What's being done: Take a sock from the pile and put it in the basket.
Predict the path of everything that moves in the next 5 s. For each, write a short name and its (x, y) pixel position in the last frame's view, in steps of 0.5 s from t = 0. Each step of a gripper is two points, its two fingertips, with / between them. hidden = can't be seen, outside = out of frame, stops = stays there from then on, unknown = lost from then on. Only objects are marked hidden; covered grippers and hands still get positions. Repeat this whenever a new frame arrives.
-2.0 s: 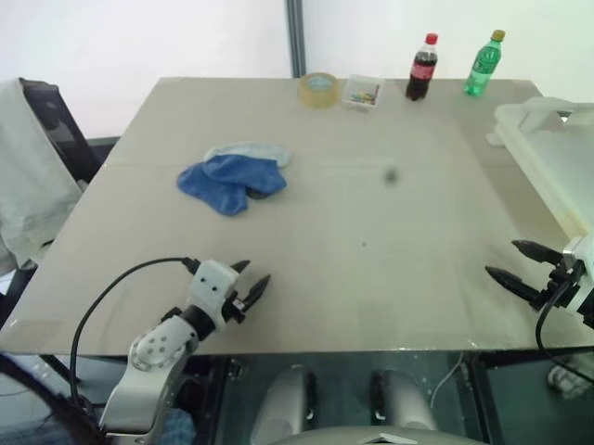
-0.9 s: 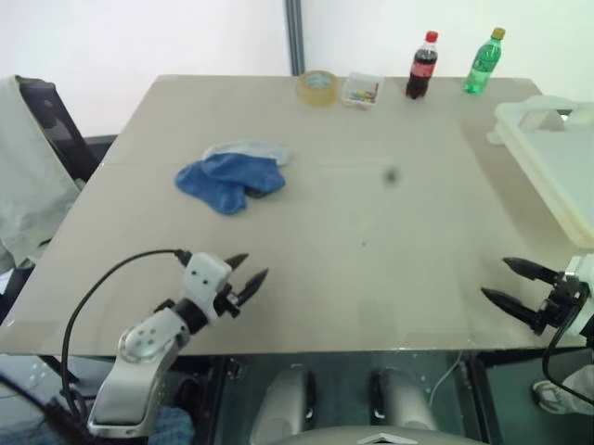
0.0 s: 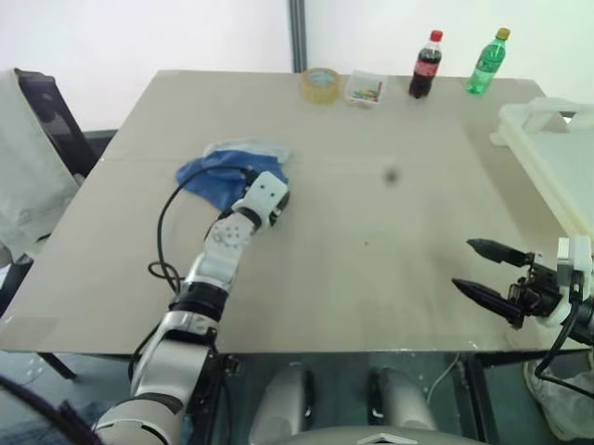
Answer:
blue sock: (244, 172) (264, 178) (284, 185) (353, 214) (361, 219) (365, 218) (372, 229) (387, 246) (391, 243) stops
left gripper: (281, 183)/(289, 190) (299, 188)/(306, 194) (318, 193)/(323, 198) (385, 222)/(390, 227) (376, 179)/(400, 196) (311, 180)/(329, 193) (323, 200)/(340, 217) (321, 227)/(337, 246) (325, 235)/(341, 254) (313, 215)/(331, 229) (257, 204)/(272, 213)
right gripper: (466, 241)/(451, 279) (469, 245)/(453, 282) (472, 248)/(454, 284) (476, 249)/(456, 286) (471, 239)/(442, 269) (401, 231)/(375, 241) (405, 239)/(397, 244) (430, 252)/(422, 265) (442, 240)/(423, 269) (451, 248)/(432, 280) (467, 244)/(450, 280)

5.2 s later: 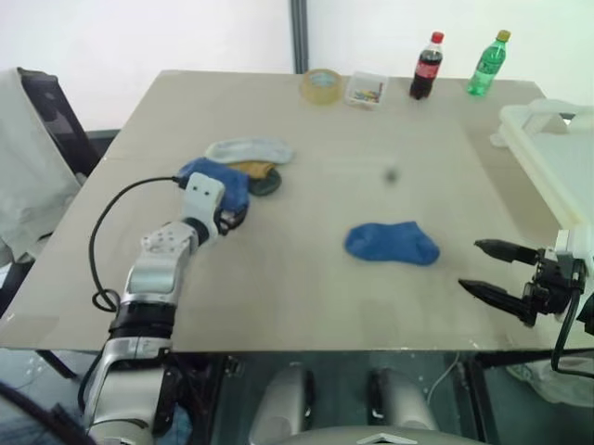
blue sock: (213, 185) (254, 187) (303, 190) (341, 192) (341, 191) (341, 190) (345, 192) (350, 194) (355, 197) (376, 214) (393, 238)
left gripper: (234, 199)/(248, 207) (283, 195)/(295, 200) (340, 195)/(351, 197) (388, 177)/(409, 184) (346, 180)/(360, 184) (304, 184)/(311, 184) (311, 184)/(315, 187) (316, 187)/(320, 189) (322, 189)/(325, 192) (343, 204)/(346, 207) (357, 230)/(361, 234)
right gripper: (473, 243)/(458, 280) (479, 238)/(460, 274) (485, 235)/(461, 268) (494, 223)/(462, 252) (430, 207)/(413, 223) (367, 191)/(363, 195) (376, 190)/(373, 193) (383, 188)/(381, 191) (391, 186)/(388, 190) (416, 210)/(413, 214) (438, 230)/(435, 234)

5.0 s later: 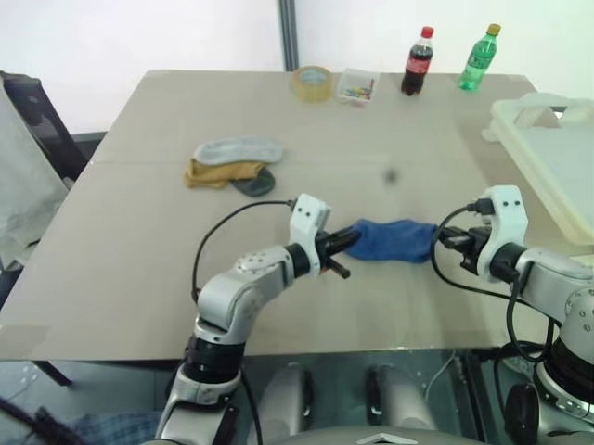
blue sock: (391, 243) (391, 243) (391, 243) (391, 243) (389, 245) (388, 247) (393, 247) (403, 243) (413, 241) (418, 244) (421, 246)
blue sock: (393, 238) (393, 237) (392, 240) (391, 242) (390, 243) (389, 244) (392, 244) (402, 241) (412, 238) (417, 241) (421, 244)
left gripper: (357, 230)/(361, 234) (356, 228)/(360, 231) (353, 233)/(357, 236) (356, 235)/(359, 238) (361, 234)/(363, 238) (366, 233)/(368, 237) (380, 236)/(381, 241) (399, 234)/(400, 240) (408, 219)/(409, 225) (416, 216)/(416, 222) (427, 218)/(426, 224)
right gripper: (438, 230)/(435, 234) (439, 230)/(436, 233) (439, 229)/(430, 233) (435, 210)/(411, 239) (431, 215)/(404, 240) (426, 221)/(396, 241) (423, 222)/(392, 242) (424, 219)/(393, 241) (430, 220)/(399, 243) (453, 225)/(422, 249) (466, 228)/(434, 256)

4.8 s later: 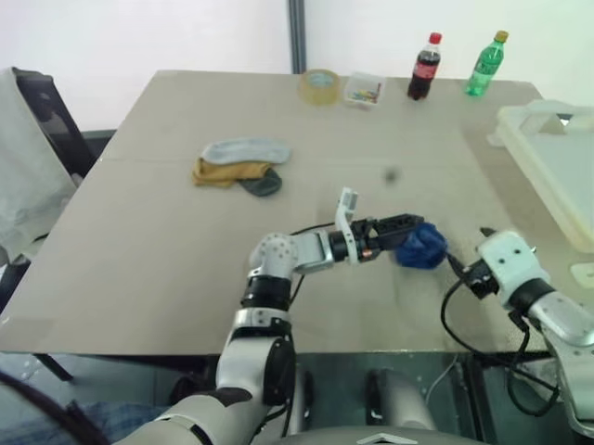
blue sock: (420, 247) (422, 246) (427, 238) (427, 239) (425, 238) (419, 237) (415, 237) (419, 238) (411, 235) (440, 224) (511, 196)
blue sock: (420, 245) (422, 244) (427, 236) (427, 237) (425, 236) (418, 235) (414, 235) (418, 236) (410, 235) (439, 223) (510, 196)
left gripper: (423, 218)/(422, 223) (433, 219)/(432, 224) (435, 216)/(433, 222) (435, 216)/(433, 222) (434, 216)/(432, 222) (433, 219)/(432, 224) (435, 220)/(434, 225) (434, 222)/(433, 228) (437, 223)/(435, 228) (368, 223)/(394, 241) (385, 205)/(409, 237)
right gripper: (480, 229)/(446, 254) (446, 225)/(416, 259) (454, 215)/(418, 243) (447, 210)/(410, 235) (466, 208)/(428, 234) (455, 223)/(434, 223) (461, 220)/(432, 225) (453, 244)/(430, 240) (427, 235)/(421, 240) (455, 226)/(449, 230) outside

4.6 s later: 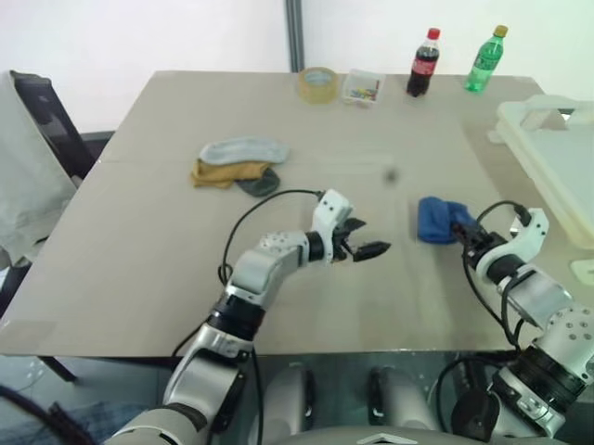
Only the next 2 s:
blue sock: (445, 221) (527, 190) (592, 168) (591, 179) (589, 189)
blue sock: (445, 220) (527, 190) (592, 168) (591, 178) (589, 188)
left gripper: (367, 222)/(391, 245) (390, 200)/(414, 234) (400, 182)/(424, 224) (358, 178)/(384, 213) (316, 173)/(343, 202)
right gripper: (458, 223)/(452, 227) outside outside outside (530, 218)/(490, 231)

